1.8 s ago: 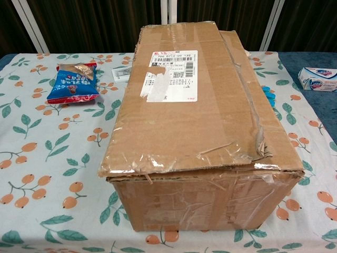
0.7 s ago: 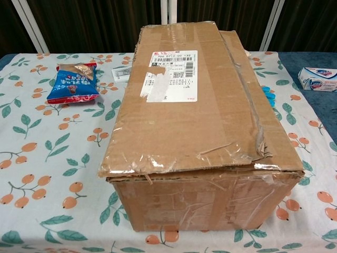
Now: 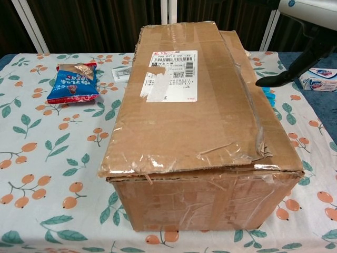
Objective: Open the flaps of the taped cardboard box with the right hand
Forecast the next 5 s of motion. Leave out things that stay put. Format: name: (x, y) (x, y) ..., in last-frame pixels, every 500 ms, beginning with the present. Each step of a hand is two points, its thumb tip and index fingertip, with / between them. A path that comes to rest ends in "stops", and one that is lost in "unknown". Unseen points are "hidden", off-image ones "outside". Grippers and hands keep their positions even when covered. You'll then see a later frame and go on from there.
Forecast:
taped cardboard box: (198, 134) (195, 130) (196, 131) (187, 129) (192, 133) (197, 136) (197, 136) (197, 136) (195, 136) (206, 134) (209, 133)
right robot hand: (256, 83)/(212, 0) (231, 77)/(189, 0) (164, 30)/(130, 0) (107, 4)/(70, 0) (134, 0)/(97, 28) (171, 19)/(136, 68) (179, 57)/(143, 104) (166, 80)/(131, 120) (157, 91)/(125, 131) (164, 66)/(155, 120) (215, 30)/(188, 78)

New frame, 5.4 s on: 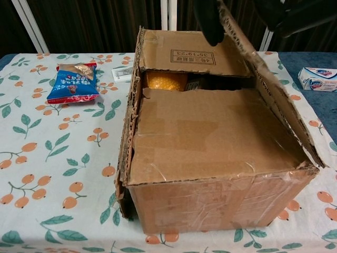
taped cardboard box: (211, 133) (219, 127) (215, 132) (208, 138) (208, 138) (208, 138) (208, 134) (208, 131) (207, 130) (207, 132) (208, 137)
right robot hand: (255, 0)/(215, 44) (300, 0)/(256, 14) outside outside (227, 56)/(197, 0) (205, 73)/(170, 6) (202, 45)/(173, 3) (201, 26)/(176, 0) outside outside (254, 33)/(222, 61)

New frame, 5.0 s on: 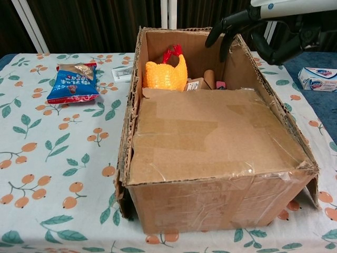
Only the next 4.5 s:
taped cardboard box: (208, 137) (208, 137) (208, 137) (210, 139) (215, 136) (216, 132) (214, 137) (213, 144) (214, 149) (214, 149)
right robot hand: (254, 33)/(222, 61) (246, 55)/(217, 85) (238, 67)/(213, 93) (243, 53)/(217, 80) (275, 17)/(241, 35) outside (322, 36)/(261, 38) outside outside outside

